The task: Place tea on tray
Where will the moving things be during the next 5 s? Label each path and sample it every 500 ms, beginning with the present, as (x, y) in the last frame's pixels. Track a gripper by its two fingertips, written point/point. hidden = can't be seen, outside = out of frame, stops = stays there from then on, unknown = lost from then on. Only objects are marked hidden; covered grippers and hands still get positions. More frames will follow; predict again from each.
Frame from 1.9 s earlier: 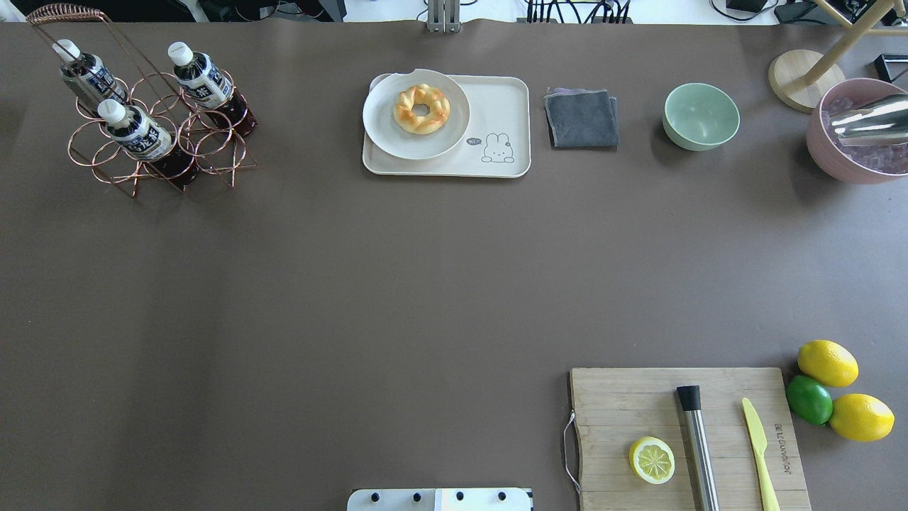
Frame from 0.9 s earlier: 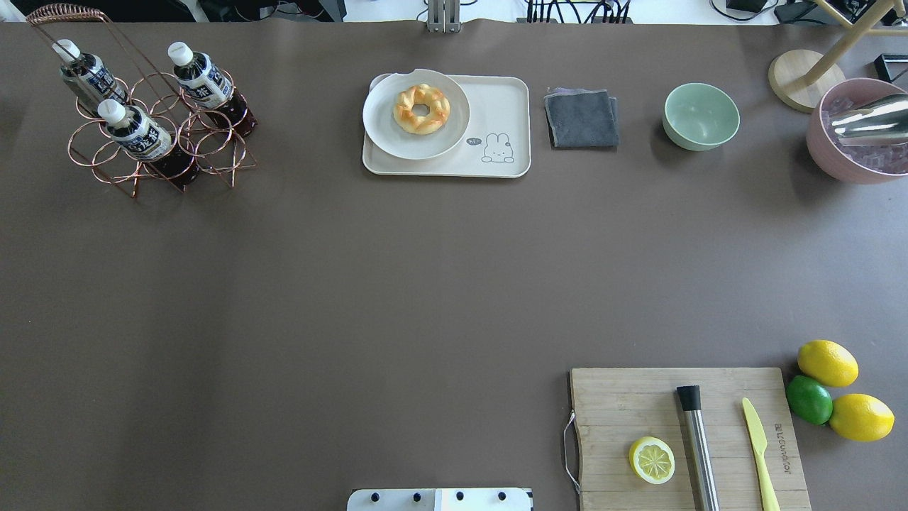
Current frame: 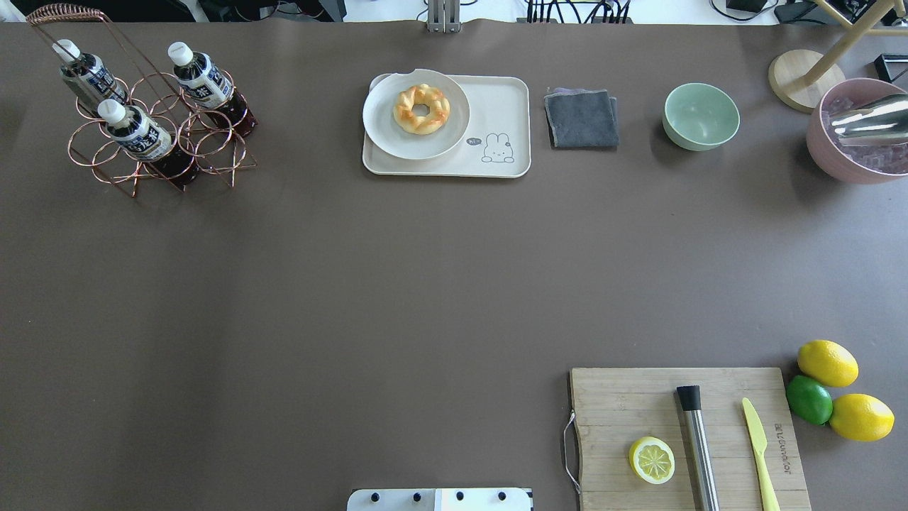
robot's left gripper: outside outside outside outside outside outside outside (7, 139)/(66, 134) (64, 133)/(120, 130) (88, 116)/(138, 116) (100, 117)/(135, 117)

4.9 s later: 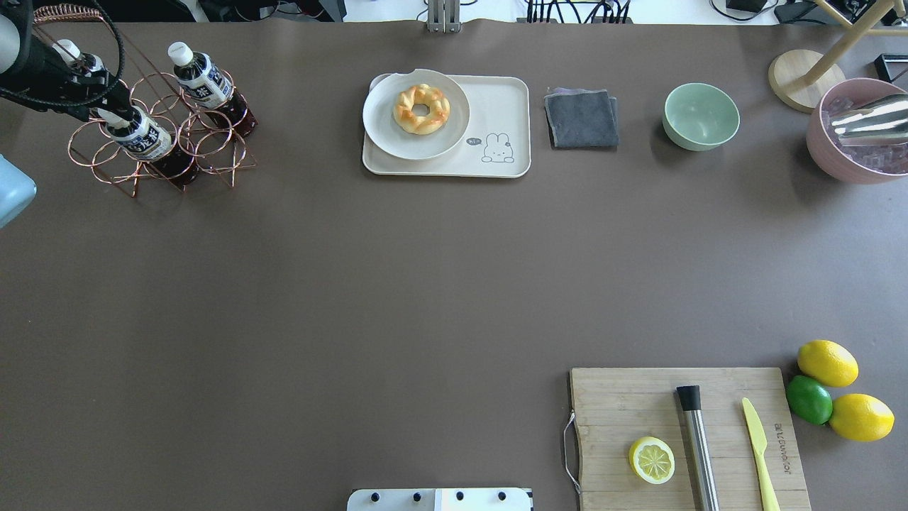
tea bottle with white cap: (149, 143) (138, 130) (128, 117) (147, 117) (233, 146) (319, 175) (377, 194) (426, 255) (433, 270) (433, 276) (433, 280)
robot's left gripper: (96, 117)/(137, 117) (107, 116)/(128, 116) (79, 80)/(101, 80) (37, 59)/(61, 58) (75, 59)/(101, 56) (236, 111)/(262, 108) (373, 176)/(398, 175) (412, 228)/(437, 229) (423, 252)/(447, 253) (423, 260)/(447, 261) (423, 261)/(447, 261)

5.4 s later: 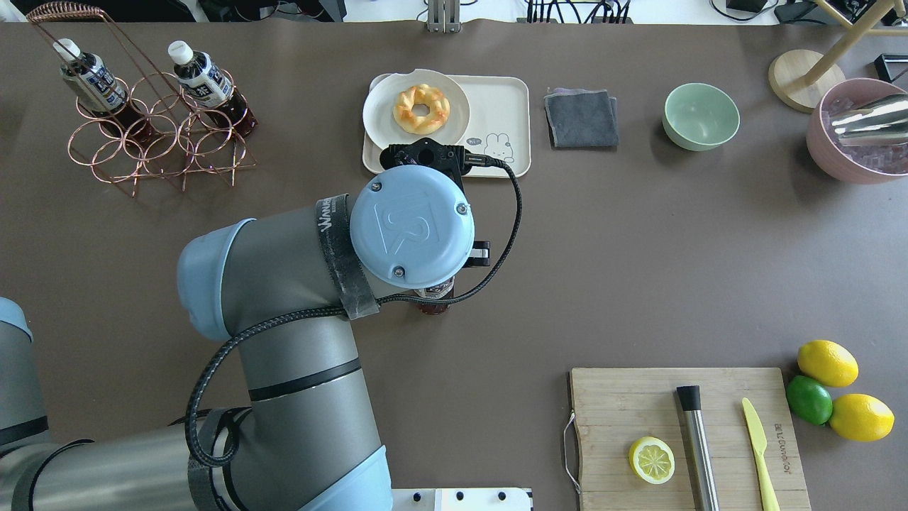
tea bottle with white cap: (433, 280) (430, 281) (427, 282) (426, 282) (426, 282) (426, 282) (426, 282) (426, 282) (426, 282) (445, 252) (486, 172)
robot's left gripper: (422, 262)/(446, 262) (422, 265)/(449, 266) (405, 251)/(450, 252) (317, 181)/(367, 180) (193, 138)/(244, 143) (87, 125)/(134, 134) (48, 122)/(98, 131) (46, 121)/(97, 130) (45, 121)/(97, 130) (45, 121)/(97, 130) (15, 125)/(68, 133)
robot's right gripper: outside outside outside (774, 118)/(833, 116) (568, 156)/(632, 165) (450, 199)/(521, 207) (398, 226)/(468, 231) (394, 242)/(458, 244) (404, 257)/(446, 257) (425, 226)/(448, 226) (476, 144)/(499, 144)

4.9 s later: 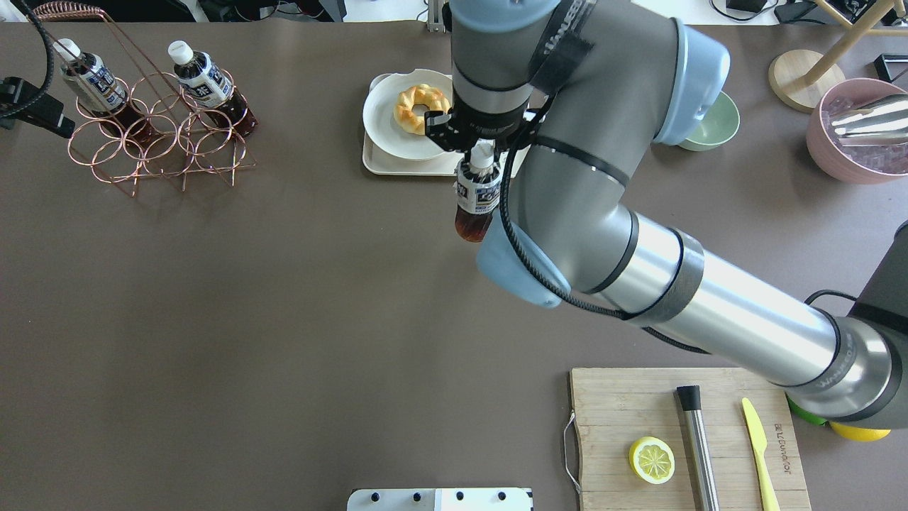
tea bottle with white cap: (478, 193) (508, 119) (514, 93) (506, 94) stops
robot's left gripper: (29, 120)/(82, 129) outside/(37, 146) outside outside outside outside outside outside outside outside outside
robot's right gripper: (457, 173)/(480, 172) (507, 68)/(529, 67) (511, 47)/(531, 46) (502, 55)/(521, 54) (499, 54)/(519, 53) (488, 47)/(541, 44) (620, 53)/(674, 53) (829, 94)/(881, 89) outside outside outside

